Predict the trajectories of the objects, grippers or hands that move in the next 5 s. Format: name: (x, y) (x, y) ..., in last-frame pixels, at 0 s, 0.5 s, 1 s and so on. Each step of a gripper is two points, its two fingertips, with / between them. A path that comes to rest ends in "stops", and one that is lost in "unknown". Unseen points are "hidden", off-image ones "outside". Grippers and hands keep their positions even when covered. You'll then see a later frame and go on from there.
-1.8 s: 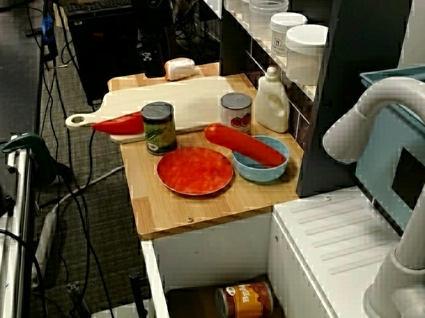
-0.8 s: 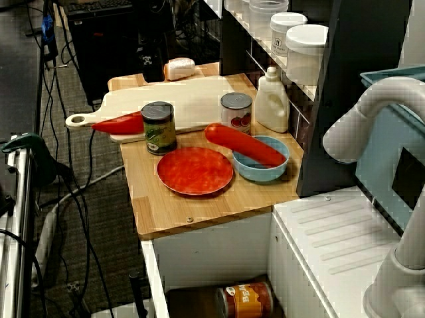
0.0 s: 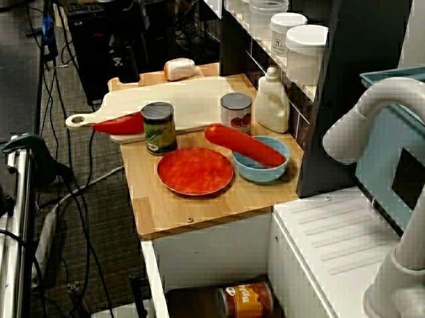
red chili pepper: (125, 124) (125, 124) (125, 124) (125, 124) (125, 124) (125, 124) (125, 124) (127, 123) (128, 117) (148, 90) (169, 80)
black robot gripper: (130, 81)/(138, 63) (116, 91)/(126, 73) (112, 101)/(120, 83) (120, 117)/(126, 97) (121, 129)/(126, 108) (123, 132)/(128, 110) (126, 133)/(131, 111) (126, 135)/(130, 120) (125, 129)/(129, 115) (147, 101)/(150, 88) (168, 91)/(171, 78)

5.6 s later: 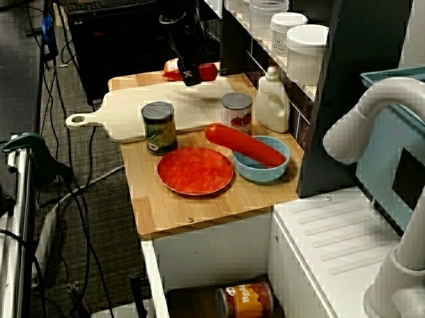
black robot gripper: (194, 85)/(195, 72) (202, 83)/(202, 70) (203, 82)/(203, 70) (201, 86)/(202, 73) (201, 87)/(202, 74) (199, 88)/(201, 72) (196, 86)/(200, 67) (189, 76)/(194, 57) (175, 54)/(183, 36) (164, 47)/(173, 29) (162, 36)/(175, 18)

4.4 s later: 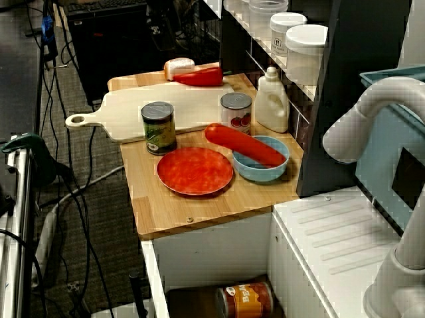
clear plastic container: (267, 18) (267, 18) (267, 18) (267, 18) (267, 18) (267, 18) (267, 18) (267, 18) (267, 18) (264, 18) (257, 20)
black robot gripper: (166, 49)/(173, 31) (161, 38)/(173, 21) (167, 25)/(184, 8) (189, 12)/(208, 0) (214, 6)/(233, 0) (215, 3)/(240, 0) (221, 3)/(247, 0) (231, 5)/(259, 0) (236, 17)/(263, 1) (240, 31)/(263, 4) (240, 34)/(254, 8)

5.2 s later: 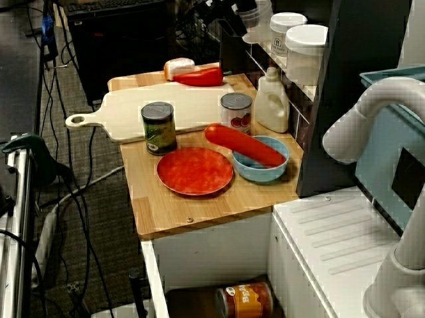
clear plastic container: (254, 21) (246, 14) (229, 15) (209, 14) (192, 18) (182, 36) (174, 52) (172, 70) (172, 78) (174, 79) (175, 83)
black robot gripper: (240, 35)/(250, 9) (231, 26)/(240, 3) (215, 26)/(224, 4) (195, 25)/(204, 4) (178, 28)/(187, 8) (167, 49)/(176, 29) (161, 68)/(169, 47) (160, 85)/(167, 66) (161, 92)/(168, 73) (164, 92)/(172, 73) (160, 94)/(177, 74)

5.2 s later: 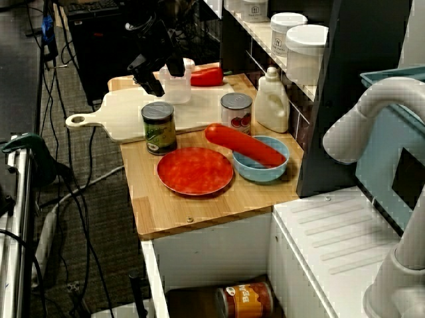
black robot gripper: (159, 95)/(179, 75) (156, 94)/(176, 74) (152, 83)/(174, 64) (148, 72)/(172, 54) (141, 75)/(166, 58) (134, 83)/(159, 65) (131, 87)/(157, 69) (130, 90)/(155, 72) (128, 93)/(153, 75) (130, 95)/(150, 81) (135, 96)/(146, 88)

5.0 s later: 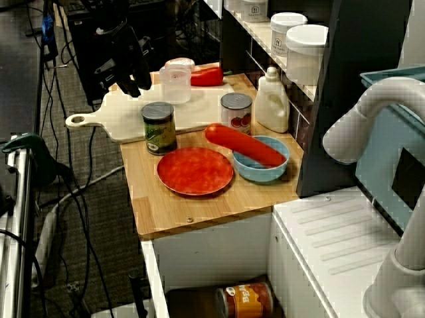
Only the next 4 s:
clear plastic container: (175, 84) (175, 84) (175, 84) (178, 84) (180, 84) (182, 83) (185, 82) (190, 80) (191, 79)
black robot gripper: (135, 96)/(146, 88) (143, 95)/(149, 90) (149, 93)/(155, 88) (157, 93)/(163, 88) (162, 94)/(168, 89) (168, 95)/(173, 90) (170, 95)/(176, 90) (153, 101)/(173, 87) (141, 107)/(160, 87)

